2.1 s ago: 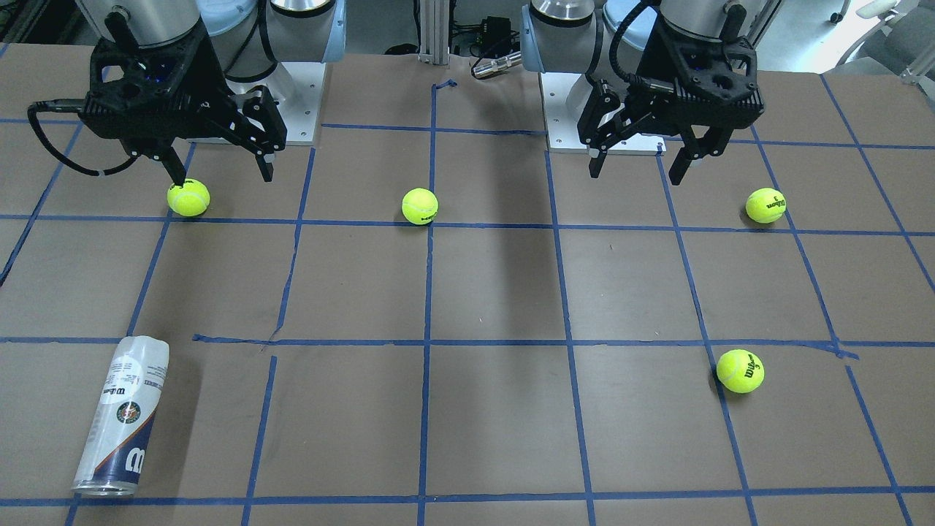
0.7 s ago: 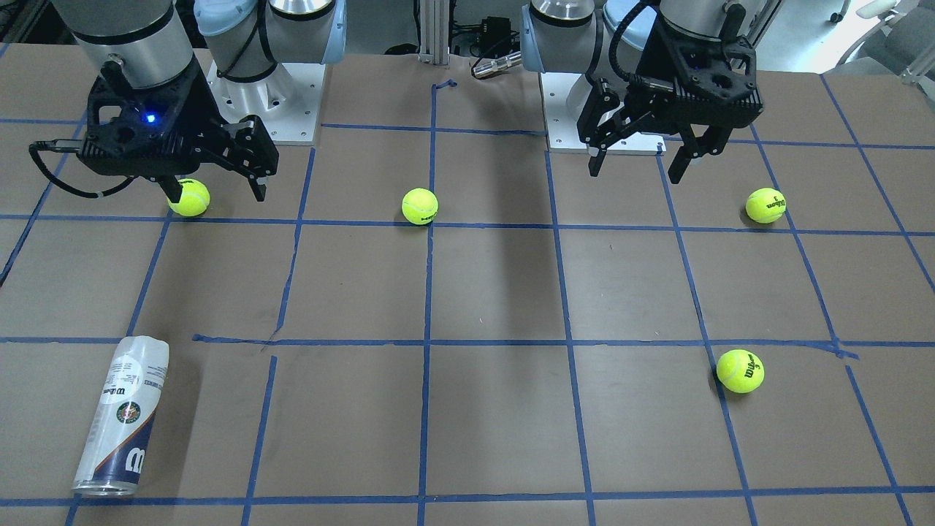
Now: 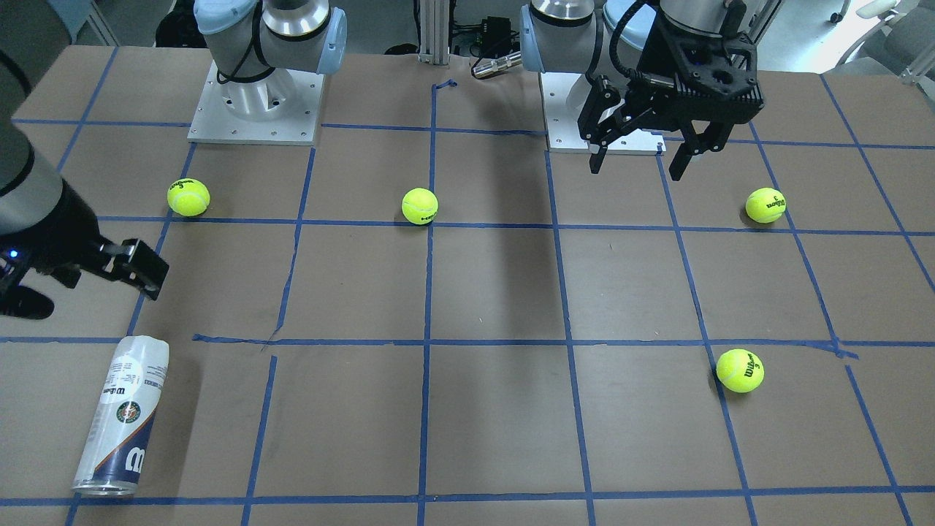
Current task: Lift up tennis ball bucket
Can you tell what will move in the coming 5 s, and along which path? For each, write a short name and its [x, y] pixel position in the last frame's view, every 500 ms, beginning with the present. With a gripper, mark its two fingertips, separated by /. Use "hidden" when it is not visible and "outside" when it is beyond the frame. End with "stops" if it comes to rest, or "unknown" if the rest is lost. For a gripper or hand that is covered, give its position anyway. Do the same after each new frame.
white and blue tennis ball can: [123, 415] [123, 415] [123, 415] [124, 414] [129, 411] [156, 406] [183, 401] [249, 392] [314, 384] [361, 377] [409, 369]
robot's right gripper: [156, 294]/[80, 283] [124, 441]/[52, 430] [137, 478]/[72, 471] [147, 483]/[82, 486] [147, 474]/[90, 479] [144, 467]/[91, 471] [206, 459]/[151, 475] [323, 419]/[277, 451] [399, 386]/[373, 430] [462, 360]/[455, 405] [489, 340]/[496, 382]

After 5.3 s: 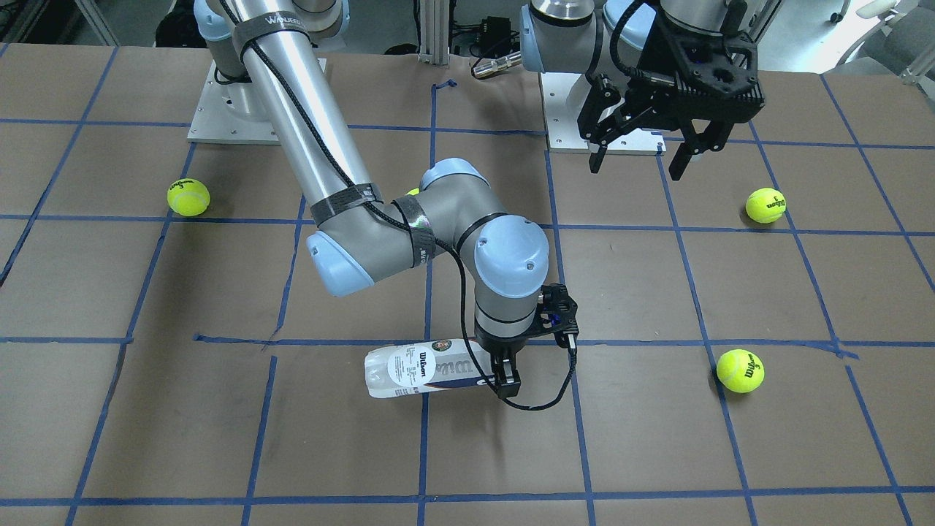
white and blue tennis ball can: [435, 365] [446, 360] [456, 355] [462, 357] [466, 359] [466, 361] [466, 361] [466, 361] [463, 361] [450, 361] [437, 361]
robot's left gripper: [670, 175]/[596, 170] [670, 175]/[597, 169] [670, 175]/[597, 169] [670, 175]/[597, 169] [670, 176]/[597, 170] [659, 199]/[588, 192] [620, 263]/[559, 260] [568, 311]/[516, 303] [548, 349]/[501, 337] [511, 350]/[489, 344] [502, 345]/[502, 345]
robot's right gripper: [494, 342]/[502, 382] [505, 340]/[510, 380] [516, 336]/[519, 377] [522, 325]/[526, 377] [505, 335]/[504, 391] [436, 356]/[412, 418] [370, 302]/[319, 361] [289, 219]/[216, 268] [230, 192]/[143, 229] [256, 200]/[172, 219] [252, 202]/[168, 210]

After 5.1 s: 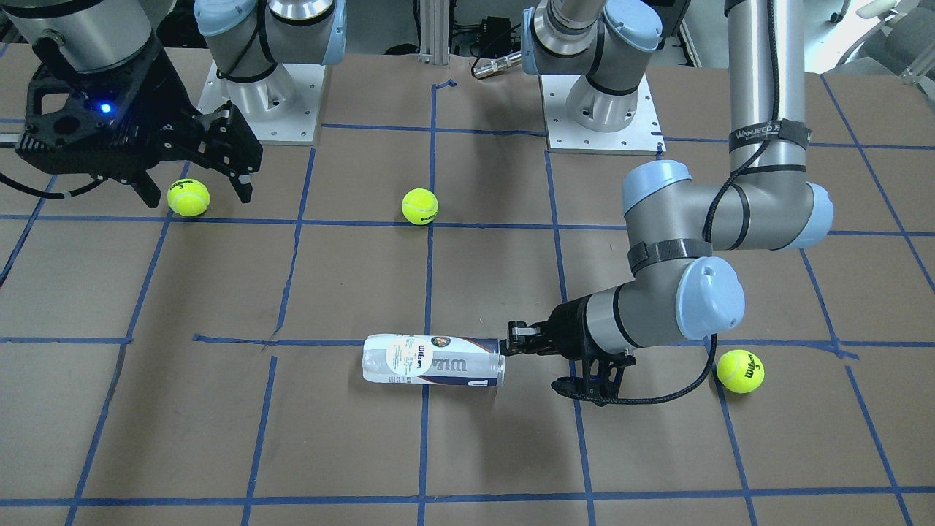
white and blue tennis ball can: [434, 361] [434, 361] [432, 360] [432, 358] [442, 351] [475, 352] [524, 361] [570, 369] stops
robot's left gripper: [504, 347]/[503, 347] [518, 357]/[495, 355] [506, 354]/[470, 353] [483, 350]/[462, 349] [473, 345]/[468, 345] [493, 330]/[490, 330] [541, 331]/[537, 331] [559, 339]/[554, 339] [553, 349]/[548, 350] [547, 350]/[543, 350] [567, 347]/[523, 350]
robot's right gripper: [247, 197]/[163, 201] [252, 173]/[175, 168] [252, 171]/[175, 166] [258, 169]/[181, 165] stops

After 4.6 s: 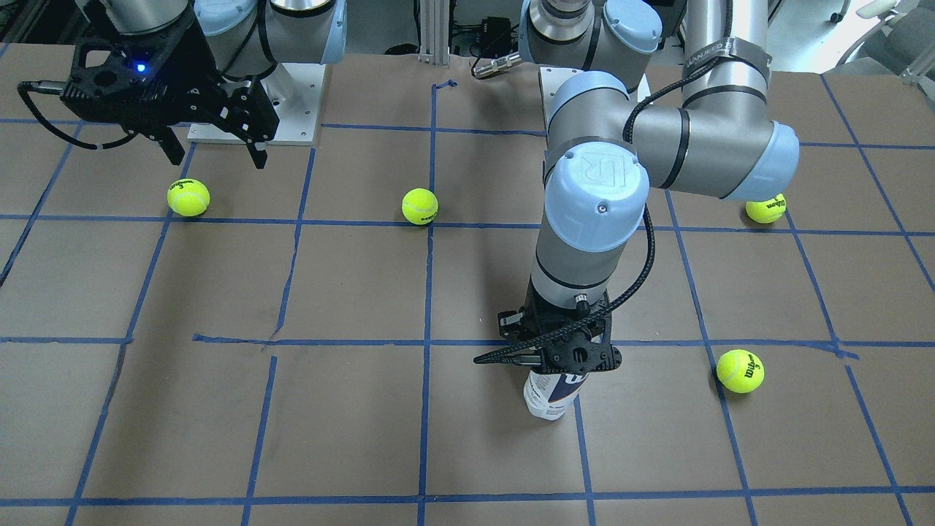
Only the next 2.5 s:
robot's left gripper: [548, 350]/[542, 350] [573, 345]/[519, 348] [601, 281]/[525, 284] [620, 195]/[547, 197] [665, 174]/[593, 172] [671, 181]/[599, 178]

